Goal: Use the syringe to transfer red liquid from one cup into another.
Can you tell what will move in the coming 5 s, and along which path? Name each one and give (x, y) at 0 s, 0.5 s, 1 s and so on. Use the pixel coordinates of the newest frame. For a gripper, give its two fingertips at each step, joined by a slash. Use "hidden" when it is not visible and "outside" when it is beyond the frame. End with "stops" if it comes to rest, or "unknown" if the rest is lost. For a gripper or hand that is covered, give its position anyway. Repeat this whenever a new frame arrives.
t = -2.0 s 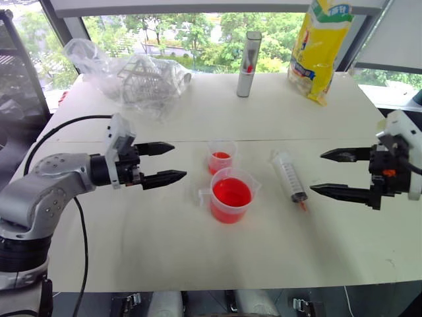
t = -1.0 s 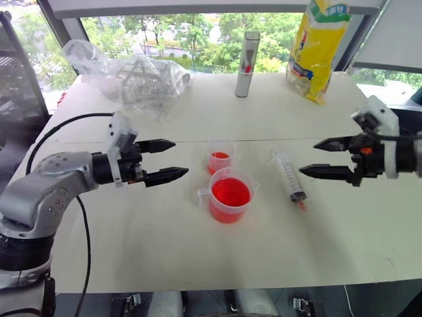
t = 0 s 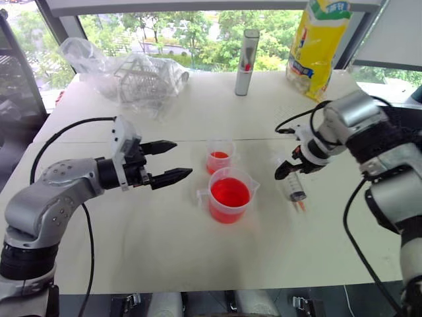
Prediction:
clear plastic syringe: (290, 178) (290, 178) (288, 177) (291, 106) (276, 104) (245, 146) (238, 160) (235, 163) stops
left gripper: (177, 145)/(193, 170) (174, 143)/(191, 169) (175, 145)/(191, 170) (181, 125)/(194, 153) (202, 97)/(210, 129) (212, 91)/(216, 125) (224, 109)/(224, 147) (236, 119)/(237, 157) (238, 125)/(241, 150) (241, 131)/(246, 142) (242, 131)/(247, 140)
right gripper: (285, 164)/(275, 178) (288, 167)/(275, 182) (289, 169)/(278, 179) (288, 108)/(278, 112) (271, 112)/(254, 123) (244, 148)/(228, 159) (237, 158)/(224, 171) (235, 161)/(222, 175) stops

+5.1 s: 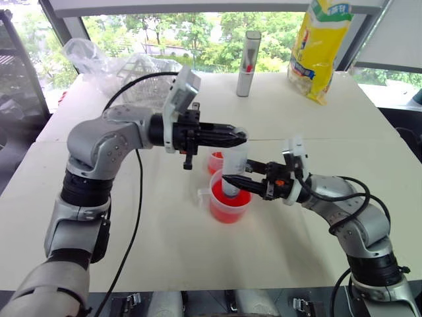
clear plastic syringe: (235, 163) (238, 160) (239, 160) (239, 161) (239, 161) (239, 161) (237, 160) (234, 160) (231, 159) (235, 140) (246, 94)
left gripper: (242, 131)/(247, 139) (245, 125)/(251, 134) (246, 124)/(251, 133) (246, 123)/(251, 132) (246, 122)/(251, 131) (246, 121)/(251, 130) (243, 115)/(248, 128) (234, 104)/(241, 123) (225, 92)/(233, 119) (202, 81)/(214, 107) (185, 92)/(200, 114)
right gripper: (235, 162)/(222, 176) (237, 160)/(224, 174) (237, 162)/(224, 176) (237, 163)/(225, 177) (237, 164)/(225, 178) (237, 164)/(225, 178) (236, 164)/(224, 178) (233, 163)/(221, 178) (231, 163)/(219, 178) (234, 146)/(220, 162) (244, 108)/(226, 125)

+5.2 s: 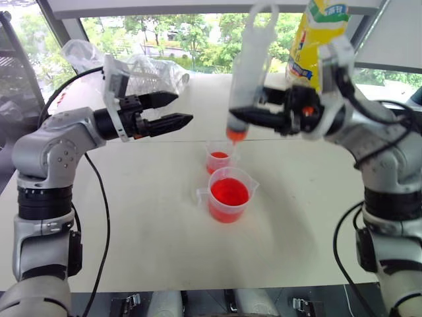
clear plastic syringe: (250, 76) (228, 99) (223, 107) (222, 109) (222, 113) (222, 117) (222, 119) (222, 120) (222, 120) (220, 115) (219, 112)
left gripper: (179, 96)/(194, 116) (182, 82)/(198, 105) (210, 65)/(228, 87) (225, 66)/(237, 78) (228, 72)/(239, 84) (229, 78)/(239, 91) (228, 82)/(238, 94) (227, 84)/(238, 96) (227, 84)/(237, 96) (222, 82)/(238, 99) (201, 56)/(221, 76)
right gripper: (248, 92)/(228, 110) (228, 105)/(216, 118) (223, 112)/(212, 124) (222, 114)/(211, 125) (222, 117)/(211, 128) (222, 118)/(211, 130) (222, 119)/(211, 131) (222, 119)/(211, 131) (222, 119)/(211, 131) (220, 115)/(209, 126) (219, 112)/(208, 124)

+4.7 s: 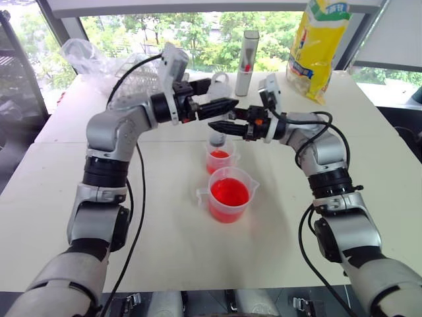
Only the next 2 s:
clear plastic syringe: (218, 112) (220, 111) (241, 84) (285, 111) (288, 170)
left gripper: (220, 80)/(239, 101) (189, 44)/(209, 63) (166, 77)/(187, 93) (176, 103)/(196, 120) (181, 108)/(199, 130)
right gripper: (219, 112)/(208, 124) (221, 110)/(210, 122) (242, 79)/(229, 87) (283, 109)/(274, 116) (285, 160)/(275, 170)

